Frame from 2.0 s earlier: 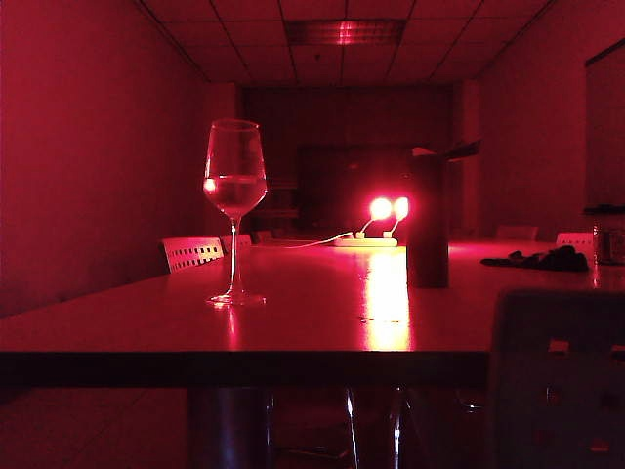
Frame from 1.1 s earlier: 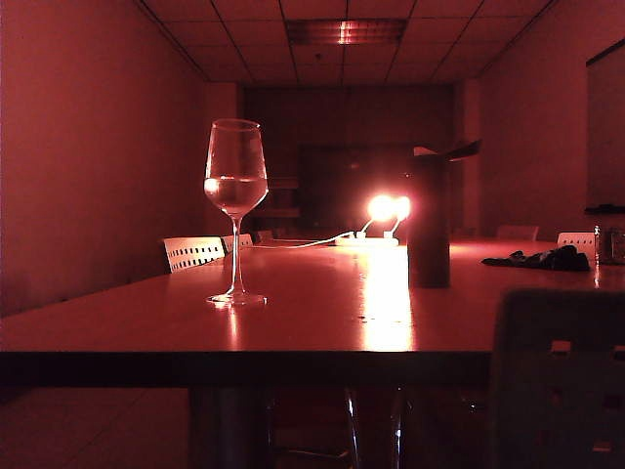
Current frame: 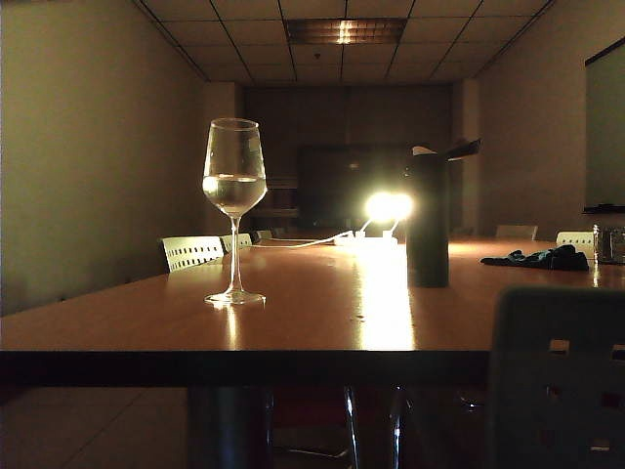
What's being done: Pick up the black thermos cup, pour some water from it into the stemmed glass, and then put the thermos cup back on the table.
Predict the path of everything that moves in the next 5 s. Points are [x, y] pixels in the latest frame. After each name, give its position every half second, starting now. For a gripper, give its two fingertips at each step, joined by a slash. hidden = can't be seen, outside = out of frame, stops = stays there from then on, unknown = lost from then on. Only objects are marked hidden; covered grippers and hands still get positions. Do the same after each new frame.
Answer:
black thermos cup: [429, 218] [429, 218] [429, 218] [429, 218] [429, 218] [431, 218] [431, 218] [422, 182] [399, 115] [347, 71] [341, 102]
robot's left gripper: outside [166, 86]/[220, 57] [175, 85]/[229, 64] [177, 95]/[231, 75] [177, 101]/[231, 82] [177, 105]/[230, 86] [176, 110]/[230, 91] [167, 111]/[223, 94] [166, 99]/[222, 82] [153, 65]/[211, 45] [159, 107]/[217, 91]
robot's right gripper: outside [457, 86]/[506, 91] [427, 151]/[470, 152] [413, 189]/[453, 189] [407, 212]/[445, 212] [410, 212]/[444, 212] [410, 212]/[444, 212] [403, 196]/[435, 199] [381, 107]/[412, 112] [325, 49]/[358, 55] [311, 97]/[344, 87]

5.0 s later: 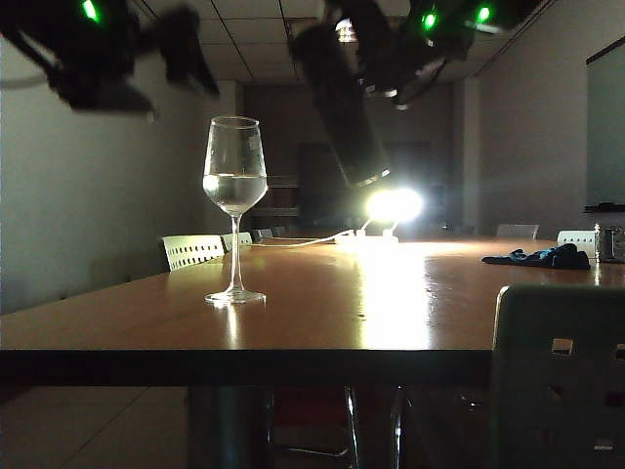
black thermos cup: [341, 105] [337, 110] [333, 108] [331, 114] [327, 111] [320, 108] [315, 113] stops
robot's left gripper: [161, 113]/[218, 98] [186, 119]/[240, 107] [185, 135]/[239, 124] [183, 143]/[238, 133] [181, 147]/[237, 137] [178, 147]/[234, 138] [176, 147]/[232, 138] [175, 151]/[231, 143] [174, 153]/[230, 145] stops
robot's right gripper: [311, 100]/[343, 88] [313, 103]/[342, 83] [309, 110]/[334, 84] [307, 123]/[325, 89] [302, 117]/[319, 80] [297, 120]/[311, 83] [294, 129]/[304, 90] [296, 129]/[302, 87] [294, 130]/[299, 89] [289, 136]/[295, 95] [298, 126]/[306, 84]

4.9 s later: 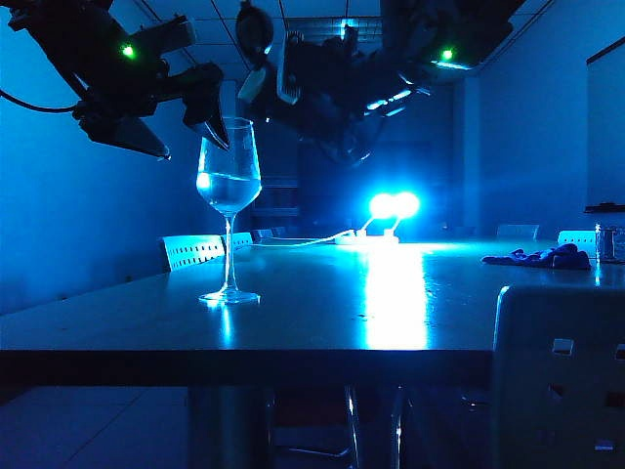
black thermos cup: [311, 113] [312, 114] [309, 106] [306, 101] [305, 84] [307, 93] [305, 86] stops
robot's right gripper: [295, 128]/[301, 87] [301, 127]/[306, 85] [296, 118]/[298, 74] [295, 118]/[295, 72] [296, 100]/[296, 54] [294, 110]/[293, 65] [292, 105]/[291, 59] stops

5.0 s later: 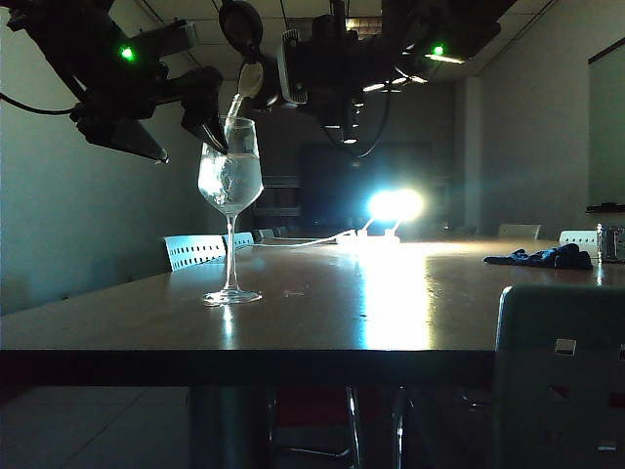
black thermos cup: [305, 88] [305, 88] [305, 88] [312, 93] [325, 104] [322, 110] [353, 114] [376, 131] [381, 162] [387, 201] [386, 215]
robot's left gripper: [170, 160]/[227, 152] [168, 159]/[225, 152] [168, 160]/[225, 153] [168, 160]/[225, 153] [168, 160]/[225, 153] [167, 161]/[225, 153] [169, 156]/[226, 148] [171, 150]/[228, 142] stops
robot's right gripper: [293, 105]/[290, 59] [293, 105]/[291, 59] [293, 107]/[290, 61] [291, 106]/[295, 63] [309, 107]/[336, 84] [304, 110]/[334, 95] [318, 95]/[352, 97] [367, 117]/[401, 119] [363, 157]/[396, 160] [361, 206]/[393, 206] [362, 207]/[394, 207]

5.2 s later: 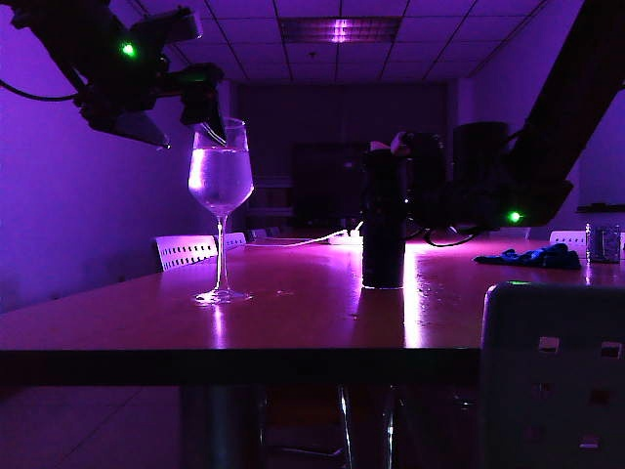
robot's left gripper: [172, 145]/[227, 143] [172, 145]/[227, 143] [167, 123]/[223, 120] [115, 31]/[176, 20] outside outside outside outside outside outside outside
robot's right gripper: [362, 207]/[394, 208] [357, 193]/[399, 195] [358, 182]/[401, 186] [384, 110]/[433, 121] outside outside outside outside outside outside outside

